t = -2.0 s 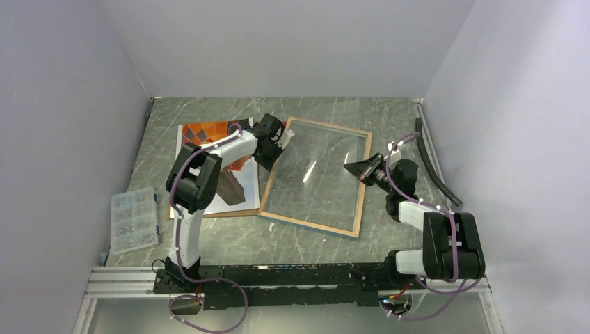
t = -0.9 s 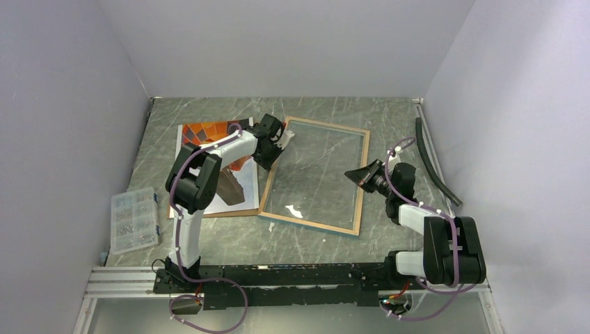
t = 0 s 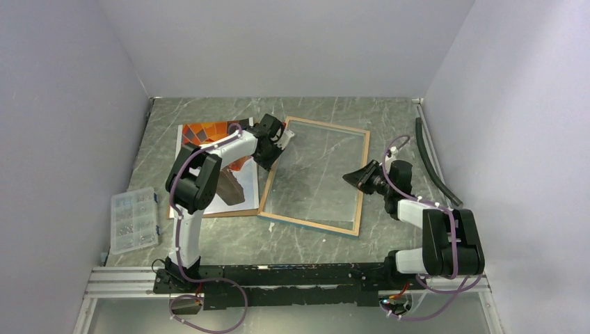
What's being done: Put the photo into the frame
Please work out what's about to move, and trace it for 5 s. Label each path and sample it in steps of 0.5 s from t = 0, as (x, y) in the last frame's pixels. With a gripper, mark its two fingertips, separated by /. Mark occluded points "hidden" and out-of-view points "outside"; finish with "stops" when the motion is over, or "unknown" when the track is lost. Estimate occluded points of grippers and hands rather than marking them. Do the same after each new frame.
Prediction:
robot's right gripper: (344, 176)/(345, 177) (340, 175)/(349, 182) (342, 176)/(355, 184) (345, 178)/(359, 185) (347, 178)/(358, 184) (346, 176)/(361, 183) (348, 175)/(364, 182) (343, 179)/(358, 184) (343, 178)/(357, 183) (346, 171)/(361, 176) (345, 158)/(361, 163)

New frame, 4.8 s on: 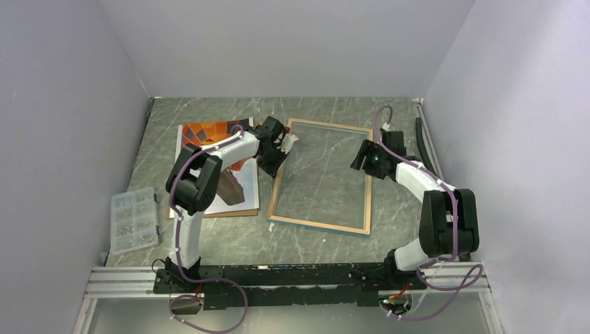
robot's left gripper: (275, 177)/(275, 177) (198, 121)/(215, 126) (155, 165)/(165, 168) (160, 174)/(167, 176) (167, 177)/(172, 178) (169, 177)/(173, 178) stops
robot's right gripper: (351, 166)/(366, 172) (281, 144)/(301, 145) (244, 180)/(261, 179) (248, 189)/(261, 189) (250, 193)/(256, 194) (245, 186)/(250, 186) (250, 194)/(259, 196) (253, 195)/(259, 198) (252, 192)/(259, 194) (256, 195)/(264, 197) (255, 200)/(263, 201)

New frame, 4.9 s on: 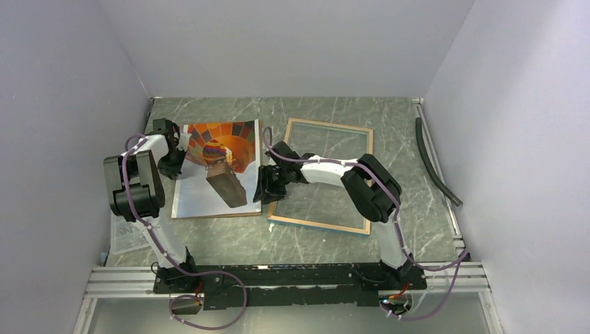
hot-air balloon photo: (218, 169) (218, 169) (218, 169) (218, 169) (218, 169) (218, 169) (218, 171) (219, 171) (220, 170) (220, 169) (235, 147)
robot's left gripper: (173, 178)/(176, 179) (174, 178)/(176, 179) (174, 178)/(176, 179) (175, 179)/(176, 179) (175, 179)/(176, 179) (175, 180)/(176, 180) (176, 180)/(176, 180) (176, 180)/(176, 180) (176, 180)/(176, 180) (176, 180)/(176, 180) (149, 157)/(170, 160)
robot's right gripper: (255, 200)/(263, 202) (253, 197)/(261, 198) (254, 198)/(265, 199) (253, 201)/(262, 201) (251, 200)/(261, 201) (248, 198)/(257, 198) (249, 202)/(256, 203) (249, 202)/(256, 206) (251, 202)/(257, 205) (256, 205)/(256, 205) (261, 173)/(261, 173)

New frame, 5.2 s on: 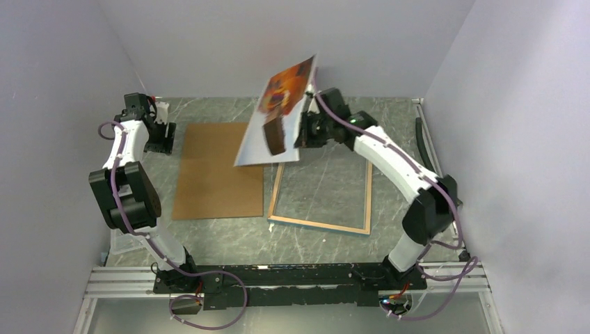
hot-air balloon photo: (277, 115) (351, 89) (293, 126) (269, 158) (285, 171) (300, 173) (313, 172) (321, 171) (325, 171) (329, 172) (333, 173)
robot's left gripper: (148, 151)/(169, 154) (169, 151)/(186, 155) (173, 157)/(190, 161) (175, 163)/(191, 166) stops
robot's right gripper: (295, 146)/(295, 146) (327, 144)/(328, 143) (291, 178)/(291, 178) (289, 191)/(289, 190) (302, 216)/(302, 216) (288, 216)/(288, 215) (286, 209)/(287, 209) (284, 205)/(284, 205) (284, 194)/(285, 194) (288, 194)/(288, 194) (295, 198)/(295, 198)

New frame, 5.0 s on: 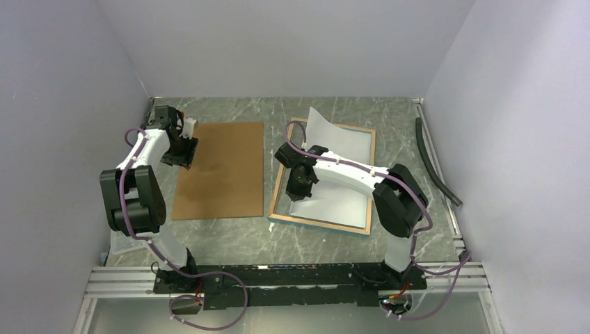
robot's left gripper: (174, 165)/(189, 168) (171, 164)/(192, 169) (172, 162)/(195, 167) (194, 154)/(216, 162) (233, 163)/(250, 174) (183, 149)/(205, 154) (138, 157)/(160, 159) (148, 174)/(163, 176) (164, 172)/(174, 174) (171, 173)/(176, 173) (172, 172)/(177, 172)
robot's right gripper: (295, 198)/(295, 199) (287, 196)/(305, 200) (281, 185)/(308, 190) (319, 159)/(341, 169) (333, 180)/(349, 187) (297, 166)/(322, 172) (252, 149)/(275, 154) (247, 164)/(270, 168) (239, 163)/(261, 170) (239, 161)/(258, 171) (239, 159)/(253, 173)

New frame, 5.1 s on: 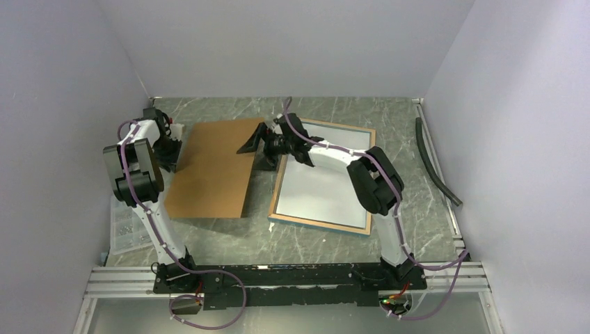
brown backing board: (215, 170) (228, 162) (234, 165) (251, 130) (254, 119) (249, 124) (244, 133) (254, 143) (264, 164) (267, 171) (266, 175)
robot's left gripper: (173, 172)/(178, 172) (201, 173)/(206, 173) (192, 155)/(210, 158) (207, 140)/(219, 166) (206, 153)/(214, 179) (207, 137)/(213, 154) (211, 147)/(211, 147) (211, 146)/(211, 146) (217, 172)/(217, 172) (220, 177)/(220, 177) (220, 178)/(220, 178)
robot's right gripper: (237, 153)/(250, 167) (228, 152)/(236, 161) (252, 167)/(252, 168) (264, 136)/(264, 136) (270, 120)/(270, 121) (265, 131)/(266, 131) (267, 123)/(278, 142) (304, 139)/(318, 123) (296, 163)/(300, 130) (293, 183)/(293, 155) (292, 170)/(292, 169)

